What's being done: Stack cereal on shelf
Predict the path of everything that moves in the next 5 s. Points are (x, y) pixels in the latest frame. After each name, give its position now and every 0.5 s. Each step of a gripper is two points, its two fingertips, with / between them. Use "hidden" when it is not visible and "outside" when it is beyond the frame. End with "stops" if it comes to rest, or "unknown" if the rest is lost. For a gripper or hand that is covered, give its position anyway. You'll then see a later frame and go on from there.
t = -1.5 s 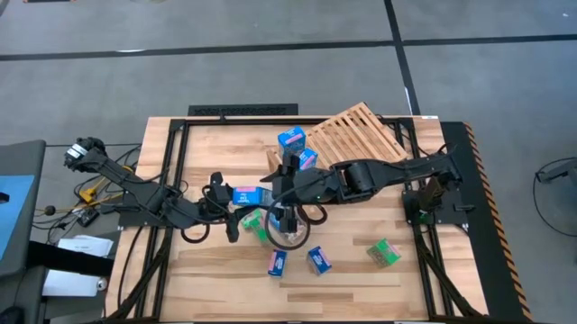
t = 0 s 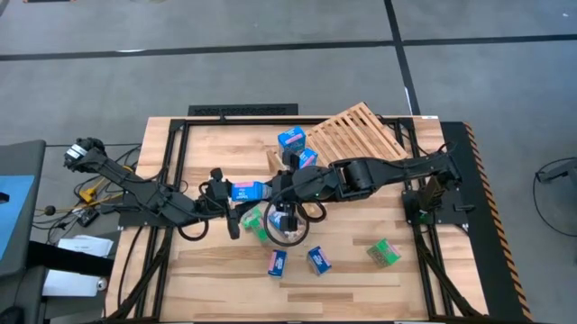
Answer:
blue cereal box: (251, 194) (281, 188) (312, 182) (335, 178) (329, 182) (322, 185) (319, 184) (319, 184) (316, 185) stops
robot's left gripper: (256, 187)/(260, 199) (252, 186)/(256, 203) (240, 174)/(246, 192) (239, 167)/(246, 184) (238, 158)/(247, 173) (237, 153)/(247, 166) (237, 148)/(247, 159) stops
robot's right gripper: (260, 199)/(261, 187) (262, 200)/(262, 189) (321, 176)/(320, 164) (342, 190)/(340, 180) (333, 193)/(329, 186) (323, 195)/(318, 188) (325, 185)/(320, 178) (324, 184)/(319, 177) (320, 186)/(315, 179) stops

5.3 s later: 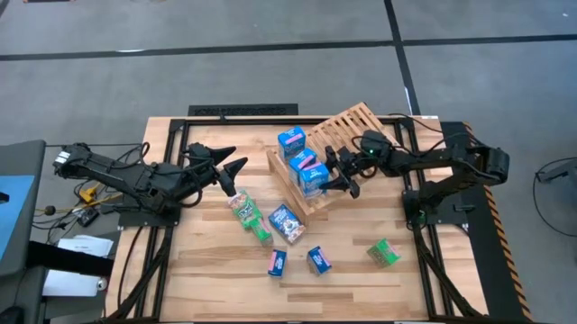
robot's left gripper: (236, 146)/(247, 156) (236, 146)/(247, 156) (236, 146)/(247, 156) (240, 150)/(250, 161) (271, 175)/(278, 183) (288, 177)/(289, 178) (291, 170)/(291, 170) (292, 171)/(292, 171) (292, 171)/(292, 171) (277, 172)/(277, 172) (245, 196)/(246, 202)
robot's right gripper: (319, 187)/(312, 176) (322, 185)/(315, 173) (327, 181)/(321, 168) (339, 172)/(336, 160) (340, 169)/(338, 160) (340, 168)/(338, 161) (340, 168)/(338, 161) (339, 166)/(338, 160) (339, 166)/(338, 159) (351, 165)/(351, 158) (372, 183)/(374, 174)

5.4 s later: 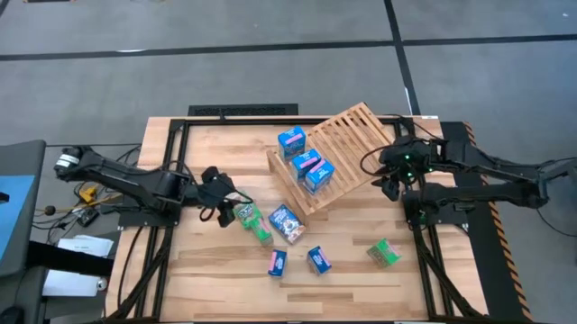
green cereal box: (245, 210) (245, 210) (243, 216) (241, 222) (241, 222) (241, 222) (241, 222) (242, 222) (245, 222) (242, 205) (243, 168)
robot's left gripper: (237, 190)/(241, 200) (234, 203)/(236, 206) (229, 214)/(230, 215) (223, 222)/(223, 222) (222, 234)/(222, 235) (233, 210)/(233, 224) (244, 212)/(238, 231) (245, 212)/(240, 230) (242, 220)/(240, 229) (238, 209)/(239, 218) (243, 159)/(244, 169)
robot's right gripper: (371, 185)/(374, 175) (369, 185)/(372, 177) (365, 190)/(367, 182) (351, 202)/(353, 193) (355, 206)/(356, 195) (355, 216)/(357, 204) (357, 219)/(359, 204) (358, 217)/(360, 203) (358, 217)/(360, 203) (347, 213)/(349, 198) (339, 187)/(340, 171)

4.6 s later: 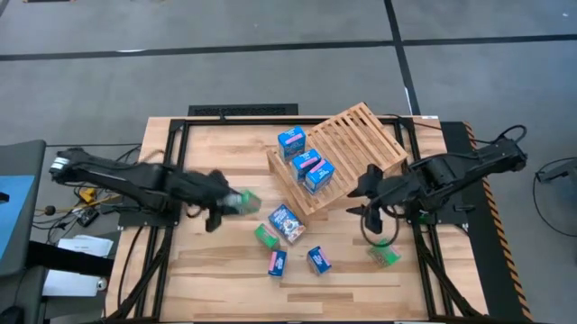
green cereal box: (242, 202) (243, 163) (257, 161) (271, 161) (280, 164) (280, 165) (281, 166) (281, 166) (300, 138) (332, 107) (345, 102)
robot's left gripper: (238, 203)/(239, 212) (246, 157)/(247, 167) (278, 159)/(280, 172) (288, 156)/(290, 170) (290, 159)/(292, 172) (290, 158)/(292, 170) (291, 160)/(292, 172) (291, 161)/(292, 173) (290, 156)/(292, 171) (279, 144)/(282, 160) (276, 134)/(281, 149)
robot's right gripper: (346, 212)/(348, 197) (336, 182)/(336, 165) (309, 180)/(309, 154) (296, 181)/(293, 151) (300, 166)/(299, 137) (287, 176)/(285, 148) (283, 176)/(280, 151) (283, 170)/(281, 154) (295, 152)/(294, 136) (341, 100)/(341, 83) (345, 101)/(341, 88)

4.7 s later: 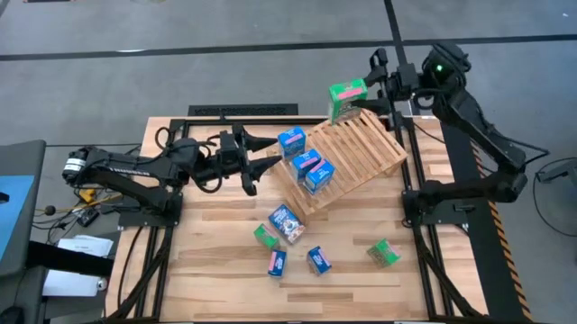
green cereal box: (347, 101) (344, 102) (341, 104) (340, 110) (341, 110) (347, 92) (356, 91) (334, 112) (321, 119) (319, 122) (316, 125)
robot's left gripper: (277, 140)/(281, 156) (275, 127)/(280, 141) (273, 119)/(279, 131) (269, 110)/(277, 122) (267, 104)/(275, 115) (268, 106)/(275, 115) (268, 105)/(276, 117) (267, 99)/(274, 109) stops
robot's right gripper: (352, 102)/(348, 86) (337, 104)/(332, 92) (328, 112)/(322, 103) (349, 104)/(343, 95) (338, 117)/(332, 107) (347, 92)/(342, 83) (364, 86)/(361, 76) (339, 110)/(335, 100) (325, 117)/(320, 108) (324, 122)/(318, 112) (319, 126)/(314, 116)

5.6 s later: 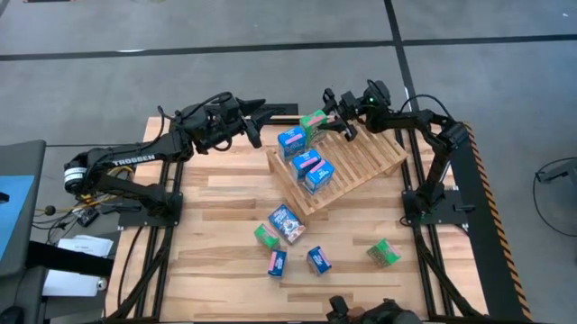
robot's left gripper: (265, 100)/(273, 110) (265, 100)/(273, 110) (265, 101)/(273, 111) (265, 101)/(273, 111) (265, 101)/(273, 111) (270, 108)/(275, 117) (258, 132)/(263, 142) (252, 146)/(255, 157) (250, 137)/(254, 150) (248, 125)/(253, 138) (247, 123)/(252, 136)
robot's right gripper: (318, 129)/(313, 119) (319, 129)/(313, 120) (323, 127)/(316, 115) (331, 127)/(321, 116) (344, 110)/(335, 99) (354, 83)/(347, 67) (352, 59)/(356, 44) (367, 131)/(376, 121) (380, 172)/(393, 166) (388, 219)/(401, 209) (390, 247)/(403, 233)

